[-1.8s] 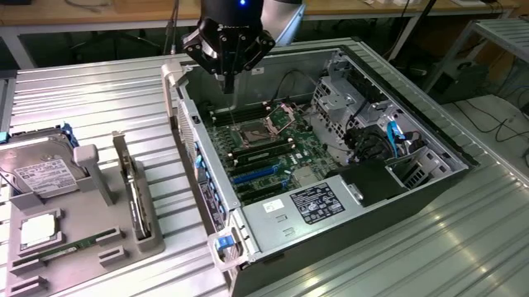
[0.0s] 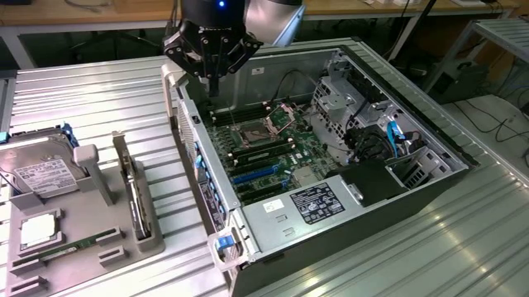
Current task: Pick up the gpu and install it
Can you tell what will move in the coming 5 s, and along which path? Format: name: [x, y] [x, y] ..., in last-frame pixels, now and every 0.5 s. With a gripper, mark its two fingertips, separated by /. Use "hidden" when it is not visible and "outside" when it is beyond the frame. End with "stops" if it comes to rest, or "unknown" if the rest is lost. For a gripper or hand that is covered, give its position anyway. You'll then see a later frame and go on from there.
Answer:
gripper: [213, 93]/[212, 93] [210, 94]/[210, 94] [206, 95]/[206, 95] [201, 97]/[201, 97] [196, 98]/[196, 99] [195, 99]/[195, 99] [193, 101]/[192, 101] [192, 102]/[191, 102] [189, 103]/[189, 103] [188, 103]/[187, 104] [182, 105]/[181, 105]

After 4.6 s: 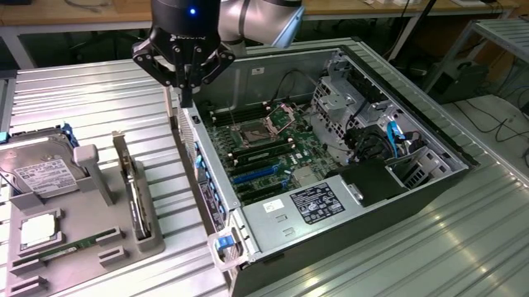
gripper: [187, 104]/[186, 104] [181, 105]/[180, 105] [175, 105]/[175, 105] [172, 105]/[172, 105] [167, 106]/[166, 106] [161, 108]/[160, 108] [150, 110]/[149, 110] [138, 113]/[138, 113] [128, 115]/[128, 115] [120, 117]/[119, 117] [109, 119]/[108, 120]

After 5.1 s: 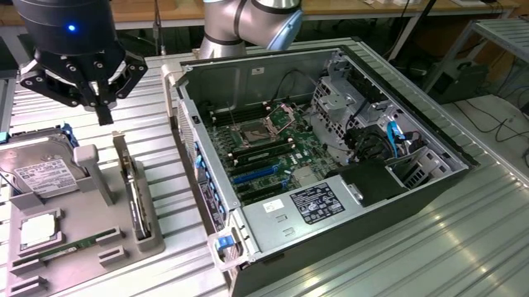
gripper: [107, 120]/[107, 120] [98, 122]/[97, 122] [90, 123]/[90, 124] [84, 125]/[84, 125] [84, 125]/[84, 125] [84, 125]/[84, 125] [92, 123]/[75, 127] [108, 118]/[55, 129] [110, 122]/[57, 132] [112, 127]/[59, 137] [114, 136]/[61, 147]

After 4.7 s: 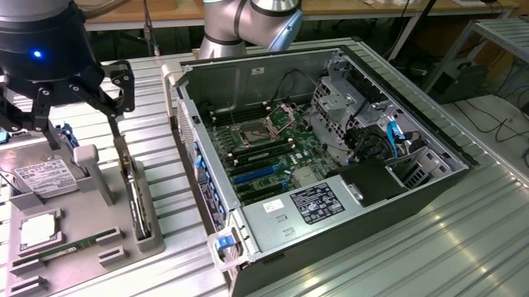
gripper: [113, 132]/[60, 143] [116, 137]/[63, 148] [122, 139]/[70, 150] [132, 142]/[82, 152] [135, 144]/[86, 155] [138, 153]/[89, 164] [139, 157]/[91, 169] [142, 165]/[95, 176] [143, 168]/[98, 182] [144, 172]/[100, 185] [145, 176]/[102, 189]

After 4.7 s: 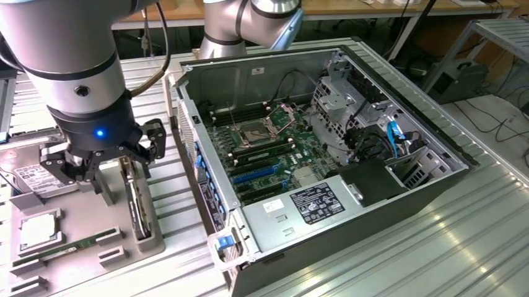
gripper: [145, 174]/[101, 187] [146, 177]/[103, 190] [147, 179]/[104, 192] [146, 177]/[105, 190] [147, 181]/[107, 194] [149, 186]/[108, 199] [150, 189]/[110, 203] [151, 193]/[112, 206] [154, 195]/[116, 208] [154, 195]/[116, 208] [150, 197]/[121, 207]

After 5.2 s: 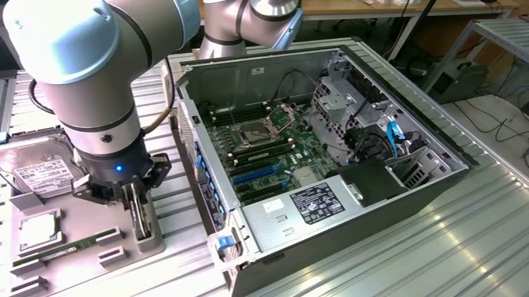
graphics card: [134, 189] [134, 189] [134, 189] [134, 189] [135, 190] [135, 190] [131, 184] [127, 178] [123, 171] [118, 163] [113, 154]
gripper: [147, 198]/[125, 206] [143, 200]/[129, 205] [143, 200]/[129, 205] [143, 200]/[129, 205] [142, 200]/[130, 204] [142, 200]/[130, 204] [139, 194]/[127, 198] [136, 186]/[124, 190] [133, 179]/[120, 183] [130, 170]/[116, 174] [126, 159]/[111, 163]

